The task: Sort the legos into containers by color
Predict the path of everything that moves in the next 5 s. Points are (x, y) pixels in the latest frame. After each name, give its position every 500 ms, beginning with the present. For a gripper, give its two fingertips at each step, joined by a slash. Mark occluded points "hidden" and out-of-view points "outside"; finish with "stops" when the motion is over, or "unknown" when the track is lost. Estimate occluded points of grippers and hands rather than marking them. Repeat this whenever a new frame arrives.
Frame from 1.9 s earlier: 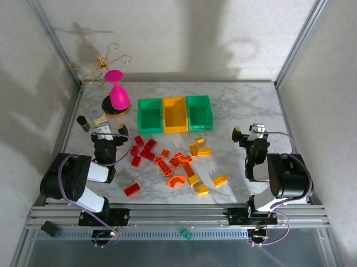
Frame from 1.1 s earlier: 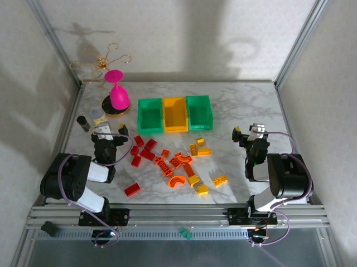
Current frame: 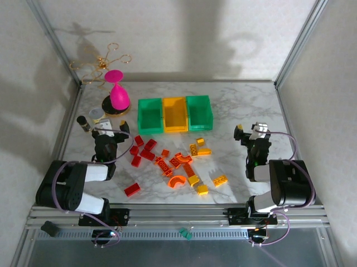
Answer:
robot's left gripper: (102, 125)/(122, 121) (93, 128)/(112, 119) (106, 134)/(123, 124) (123, 147)/(142, 141) (127, 150)/(143, 147) (130, 149)/(140, 147) (131, 147)/(136, 146) (139, 121)/(144, 120) (147, 114)/(153, 113) (147, 114)/(156, 113) (139, 121)/(149, 119)
robot's right gripper: (241, 125)/(260, 128) (250, 114)/(266, 123) (228, 120)/(244, 127) (196, 139)/(212, 140) (182, 145)/(199, 144) (181, 144)/(198, 144) (180, 141)/(196, 141) (181, 131)/(197, 132) (186, 126)/(202, 128) (186, 125)/(203, 127) (182, 128)/(200, 127)

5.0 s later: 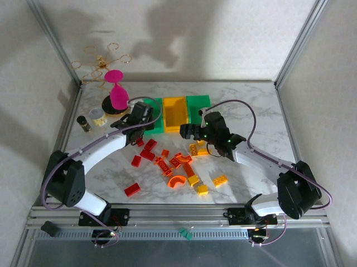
small red lego brick: (139, 141) hidden hidden hidden hidden hidden hidden hidden hidden hidden (153, 115)
robot's left gripper: (139, 120)/(149, 118) (129, 141)/(142, 136) (133, 144)/(145, 139) (134, 143)/(142, 140) (133, 142)/(139, 140) (135, 127)/(140, 125) (147, 117)/(152, 115) (145, 114)/(153, 112) (143, 118)/(151, 115) (144, 133)/(154, 131) (145, 142)/(156, 142)
robot's right gripper: (183, 128)/(200, 127) (171, 142)/(188, 139) (170, 141)/(187, 138) (170, 141)/(186, 139) (170, 139)/(186, 137) (171, 134)/(187, 132) (175, 129)/(192, 129) (176, 129)/(192, 129) (176, 130)/(192, 129) (173, 141)/(189, 141) (173, 145)/(189, 145)

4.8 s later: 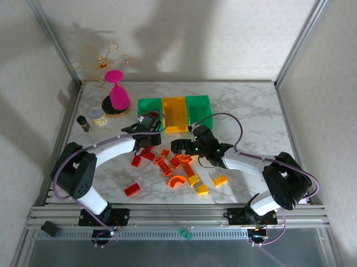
long red lego brick: (150, 145) hidden hidden hidden hidden hidden hidden (155, 109) stops
robot's left gripper: (145, 139)/(156, 138) (146, 145)/(156, 145) (149, 145)/(155, 145) (148, 140)/(153, 140) (150, 118)/(155, 117) (148, 110)/(155, 108) (146, 111)/(154, 109) (139, 123)/(148, 121) (133, 147)/(144, 144) (132, 158)/(143, 156) (136, 158)/(142, 156)
robot's right gripper: (173, 146)/(189, 146) (173, 145)/(189, 145) (173, 144)/(189, 144) (173, 141)/(189, 140) (178, 131)/(194, 132) (182, 127)/(199, 129) (183, 127)/(200, 127) (180, 133)/(196, 132) (168, 150)/(183, 146) stops

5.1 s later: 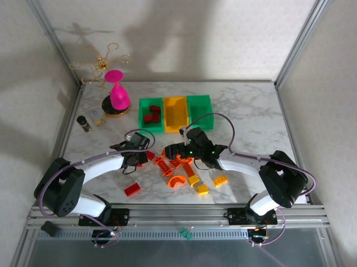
small red lego brick: (138, 162) hidden hidden hidden hidden (153, 113) stops
robot's left gripper: (136, 157)/(142, 156) (133, 152)/(140, 151) (147, 117)/(153, 115) (148, 110)/(154, 109) (147, 109)/(156, 107) (141, 123)/(150, 120) (138, 146)/(148, 140) (140, 155)/(152, 148) (145, 152)/(154, 146) (147, 151)/(152, 148) (142, 139)/(148, 137)
robot's right gripper: (167, 150)/(182, 147) (166, 147)/(182, 144) (177, 132)/(194, 131) (181, 128)/(198, 128) (182, 128)/(198, 128) (178, 137)/(195, 134) (172, 147)/(188, 143) (172, 146)/(188, 142) (172, 145)/(189, 141) (173, 145)/(189, 142) (176, 137)/(193, 135)

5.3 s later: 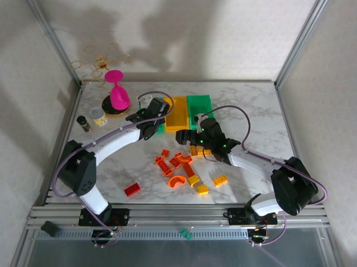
robot's left gripper: (149, 114)/(155, 112) (149, 109)/(155, 107) (149, 108)/(158, 106) (141, 122)/(151, 119) (132, 159)/(144, 155) (122, 182)/(139, 174) (124, 191)/(141, 183) (127, 187)/(139, 181) (133, 154)/(146, 149) (144, 118)/(155, 114) (144, 114)/(156, 110)
robot's right gripper: (178, 134)/(195, 133) (181, 130)/(197, 130) (179, 128)/(196, 128) (172, 140)/(188, 136) (168, 158)/(183, 151) (170, 159)/(185, 154) (170, 158)/(186, 153) (170, 158)/(186, 153) (179, 144)/(195, 142) (185, 138)/(201, 138) (184, 135)/(200, 134)

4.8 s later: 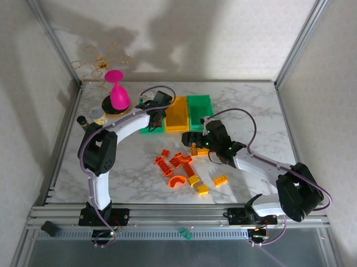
robot's left gripper: (146, 114)/(157, 110) (144, 113)/(157, 109) (140, 114)/(154, 108) (131, 133)/(147, 126) (127, 145)/(144, 136) (125, 147)/(142, 138) (122, 148)/(140, 138) (121, 149)/(139, 139) (127, 148)/(145, 139) (137, 145)/(155, 137) (139, 143)/(156, 135)
robot's right gripper: (184, 136)/(201, 136) (183, 134)/(199, 133) (178, 136)/(195, 134) (169, 144)/(183, 139) (170, 153)/(180, 144) (167, 158)/(177, 148) (164, 154)/(172, 145) (165, 150)/(169, 147) (169, 133)/(174, 130) (172, 111)/(178, 109) (174, 111)/(182, 108)

